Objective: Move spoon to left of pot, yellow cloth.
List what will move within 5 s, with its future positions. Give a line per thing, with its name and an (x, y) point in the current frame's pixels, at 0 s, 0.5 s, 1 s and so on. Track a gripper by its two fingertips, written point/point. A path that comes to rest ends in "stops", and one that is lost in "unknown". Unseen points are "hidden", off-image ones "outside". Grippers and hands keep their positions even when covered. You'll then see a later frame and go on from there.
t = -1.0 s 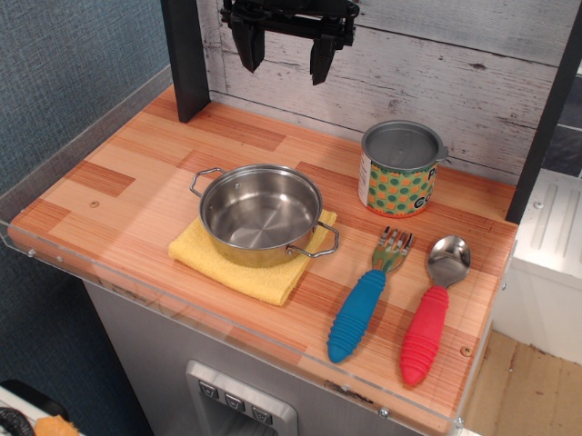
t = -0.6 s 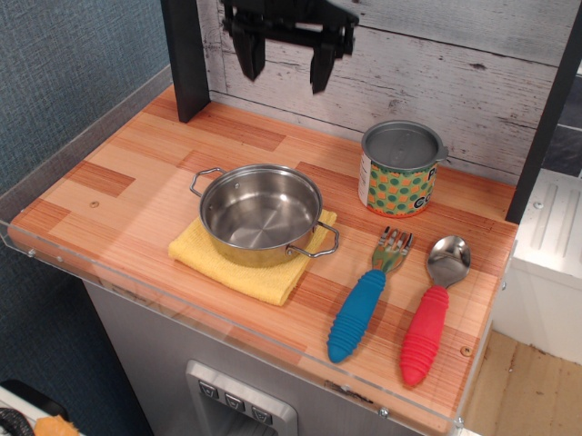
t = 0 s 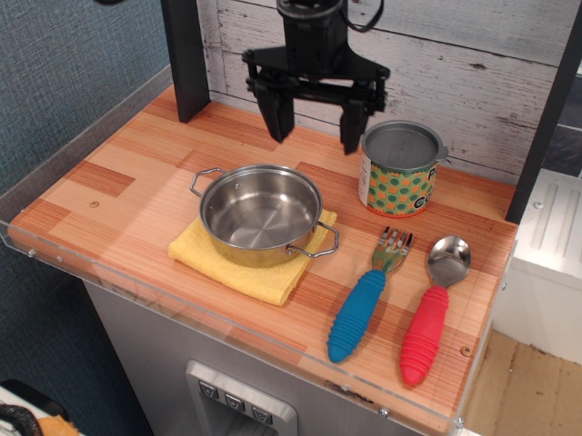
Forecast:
red-handled spoon: (433, 311) (433, 311) (433, 311) (433, 311) (433, 311) (434, 311) (441, 311) (406, 272) (370, 234) (284, 185) (197, 136)
black robot gripper: (279, 142)/(349, 154) (325, 192)/(399, 211) (367, 243)/(445, 272) (374, 282)/(448, 316) (376, 303)/(450, 339) (388, 320)/(456, 357) (414, 329)/(452, 346) (379, 289)/(418, 307) (344, 250)/(384, 268) (256, 201)/(294, 217) (169, 153)/(205, 165)

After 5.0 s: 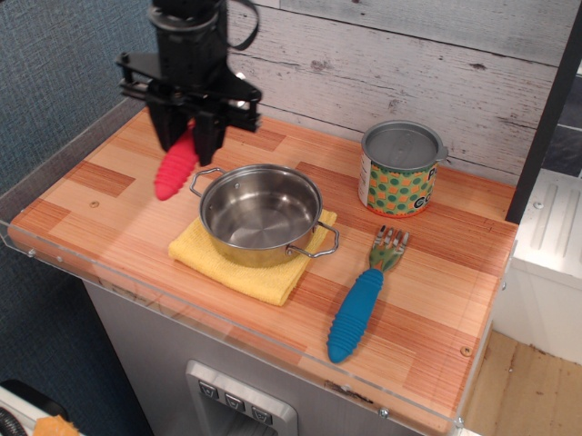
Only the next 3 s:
red-handled spoon: (197, 136) (165, 148) (135, 163) (150, 175) (161, 184) (166, 185) (166, 185)
black robot gripper: (169, 153)/(205, 165) (135, 164)/(169, 177) (105, 178)/(137, 192) (121, 188)/(150, 201) (132, 197)/(159, 210) (124, 188)/(163, 202) (101, 172)/(156, 190)

